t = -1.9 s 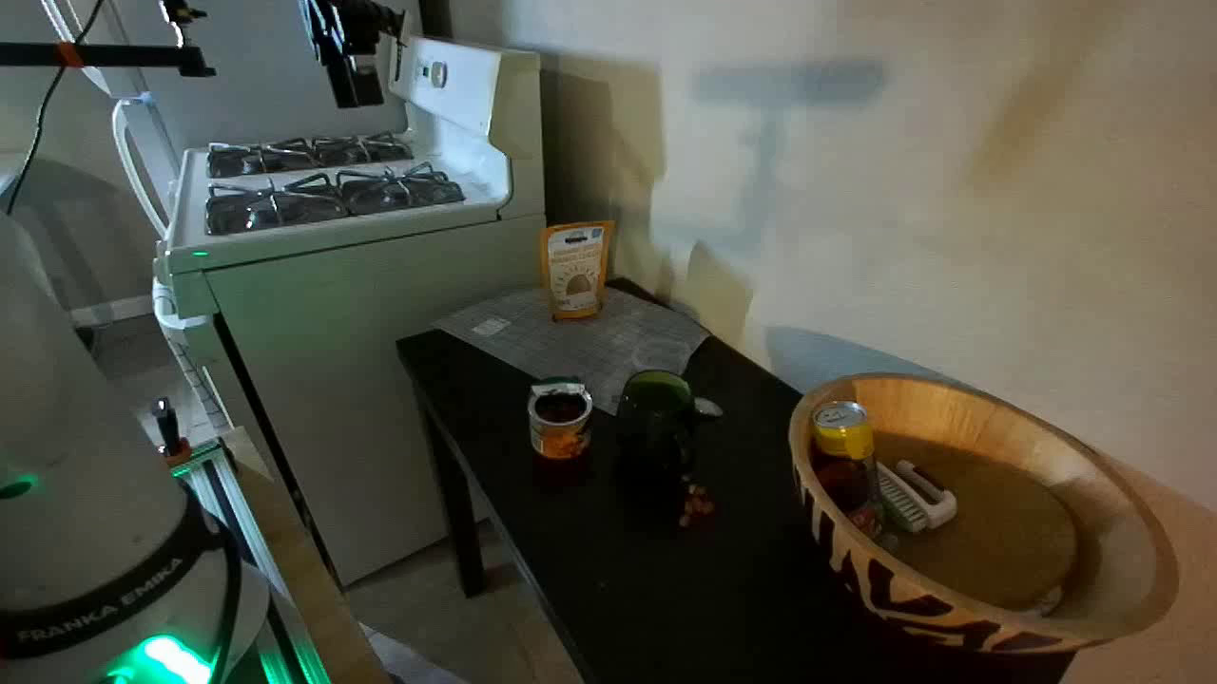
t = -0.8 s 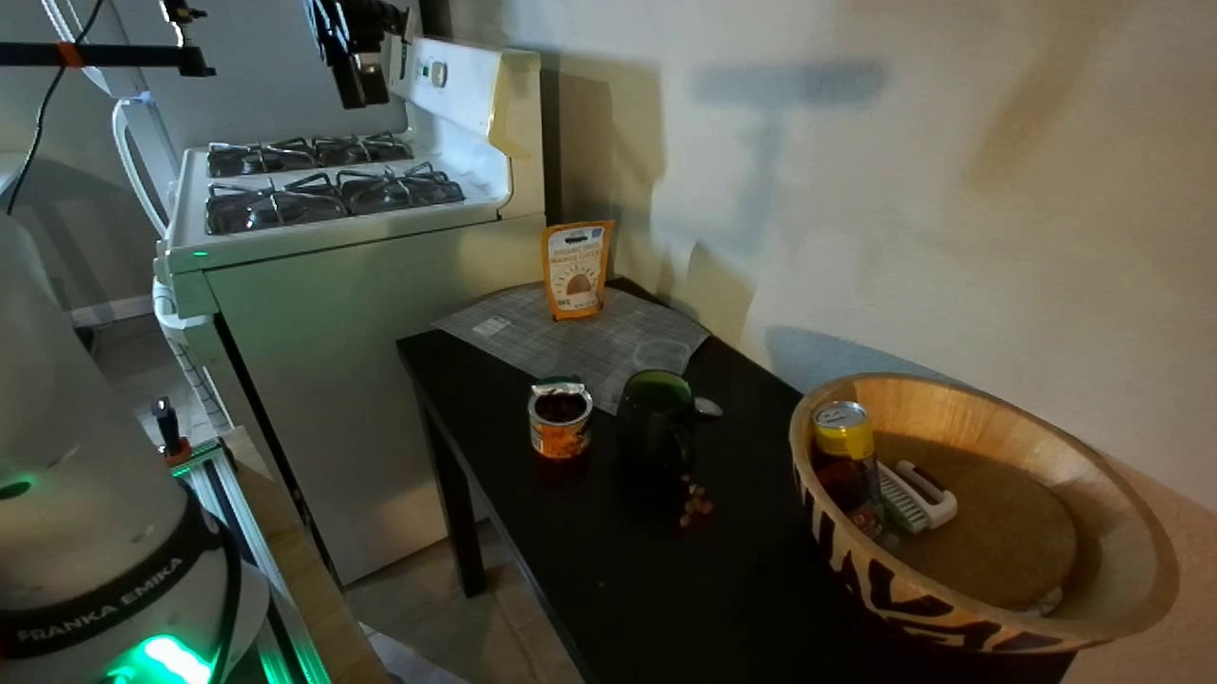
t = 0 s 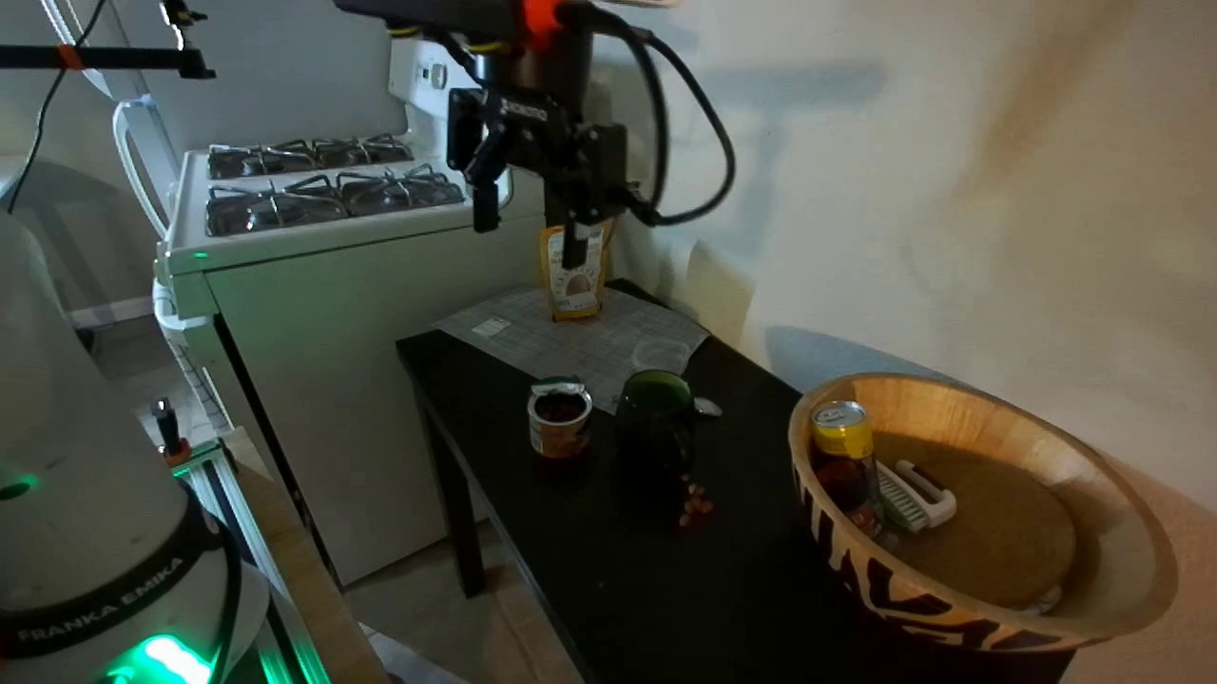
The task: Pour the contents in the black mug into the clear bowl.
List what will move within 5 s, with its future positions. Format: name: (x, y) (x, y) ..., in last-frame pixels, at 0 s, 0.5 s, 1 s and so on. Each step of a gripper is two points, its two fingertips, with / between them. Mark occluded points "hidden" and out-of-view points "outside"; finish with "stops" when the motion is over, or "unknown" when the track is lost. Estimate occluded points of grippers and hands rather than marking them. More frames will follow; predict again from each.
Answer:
gripper: (570, 262)/(489, 231) (608, 303)/(519, 266) (608, 301)/(519, 264) (621, 301)/(541, 262) (710, 338)/(655, 291) (804, 399)/(766, 344) (753, 390)/(743, 343) (730, 390)/(741, 347) (654, 423)/(691, 388) (628, 446)/(673, 411) (655, 433)/(701, 402)

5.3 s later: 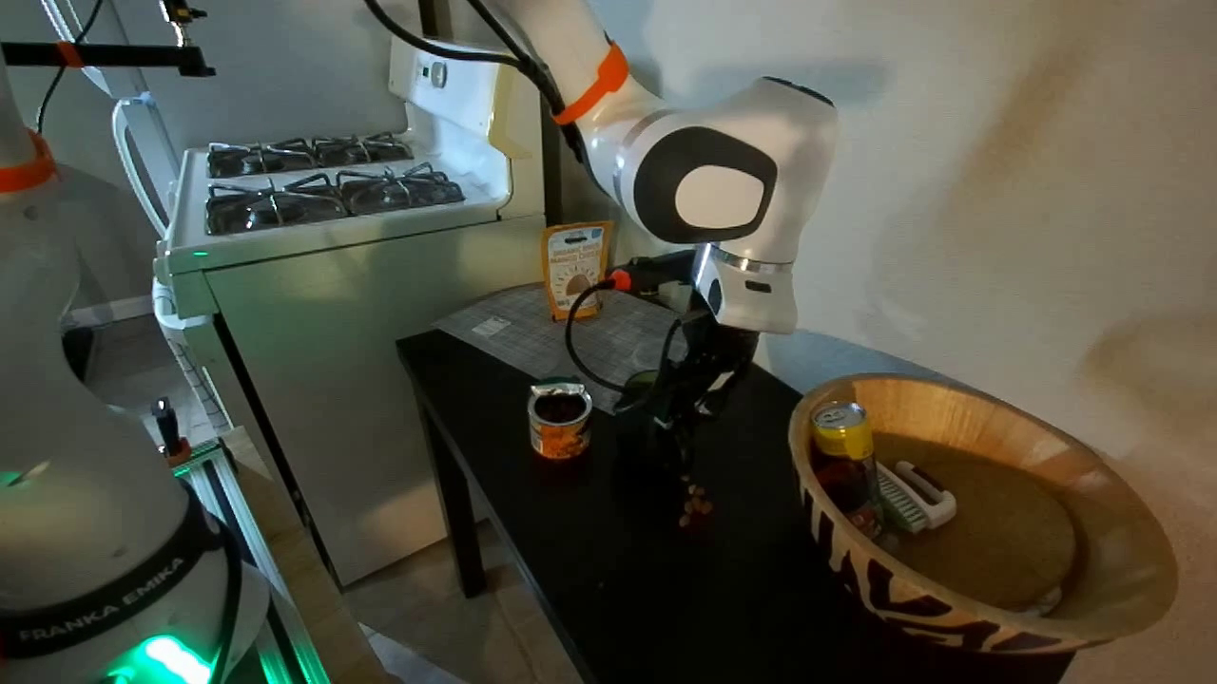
black mug: (656, 424) (656, 424) (656, 424) (656, 424) (656, 423) (656, 421) (658, 421) (664, 411) (670, 404) (659, 391) (656, 387)
gripper: (666, 440)/(710, 412) (664, 445)/(707, 418) (667, 442)/(717, 416) (651, 440)/(707, 426) (643, 441)/(701, 426) (658, 445)/(691, 436) (674, 447)/(687, 443) (689, 437)/(701, 431) (701, 414)/(712, 410) (690, 379)/(701, 377) (683, 379)/(694, 377)

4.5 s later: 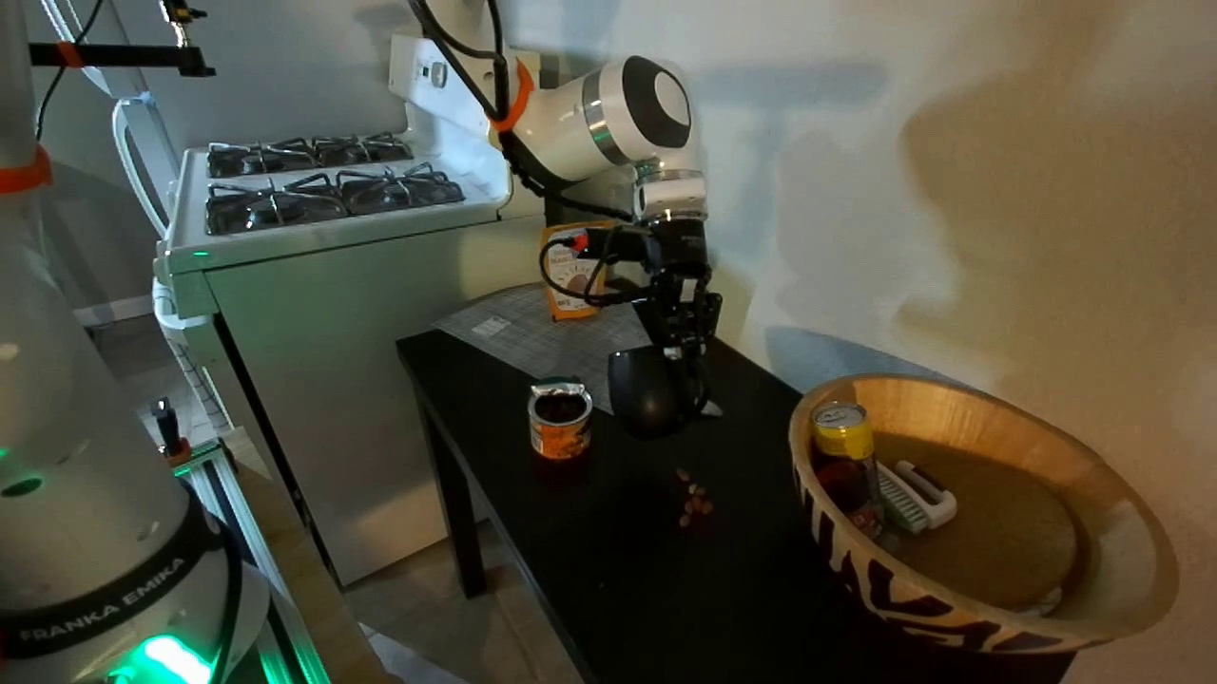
black mug: (658, 389) (656, 387) (659, 378) (674, 351) (687, 335) (707, 324) (706, 306) (704, 287) (715, 273) (719, 262) (712, 251)
gripper: (687, 378)/(698, 376) (684, 379)/(694, 377) (687, 354)/(697, 353) (700, 321)/(710, 318) (702, 313)/(712, 309) (728, 295)/(735, 291) (728, 276)/(732, 272) (707, 246)/(712, 244) (718, 233)/(723, 231) (712, 220)/(717, 218) (697, 213)/(703, 212)

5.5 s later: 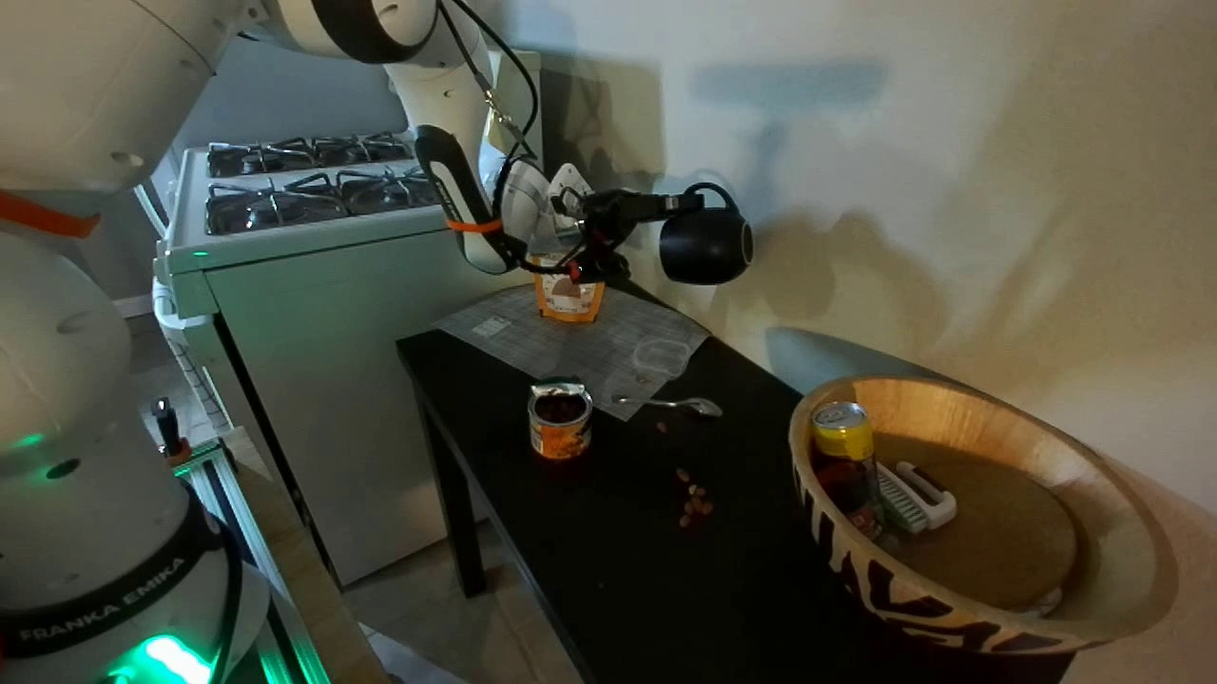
black mug: (705, 239) (702, 228) (702, 219) (704, 214) (708, 214) (709, 246) (673, 295) (696, 331) (722, 334) (726, 314) (712, 331)
gripper: (696, 196)/(702, 197) (692, 185)/(699, 188) (692, 177)/(698, 181) (693, 171)/(700, 176) (697, 171)/(703, 175) (714, 195)/(722, 197) (688, 249)/(700, 249) (688, 314)/(702, 312) (757, 329)/(770, 323) (745, 310)/(756, 304) (726, 337)/(738, 332)

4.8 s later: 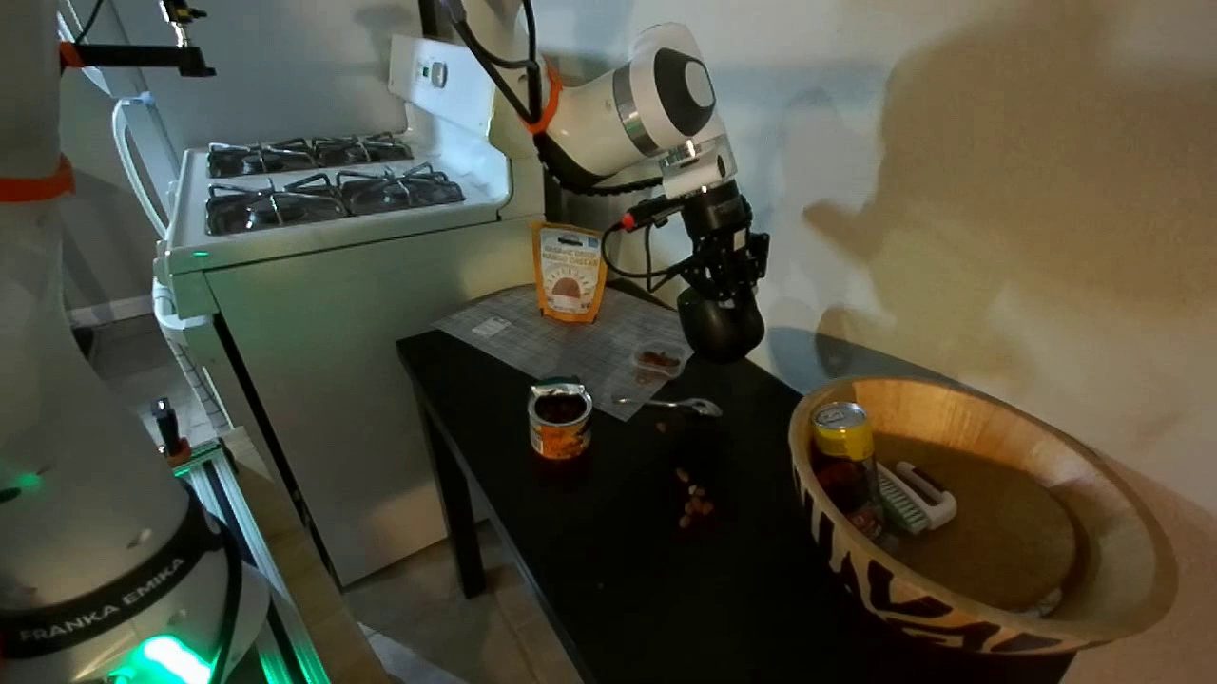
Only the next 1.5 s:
black mug: (721, 319) (708, 347) (728, 372) (734, 393)
gripper: (742, 319)/(753, 313) (717, 355)/(731, 352) (731, 383)/(747, 382) (720, 408)/(735, 411)

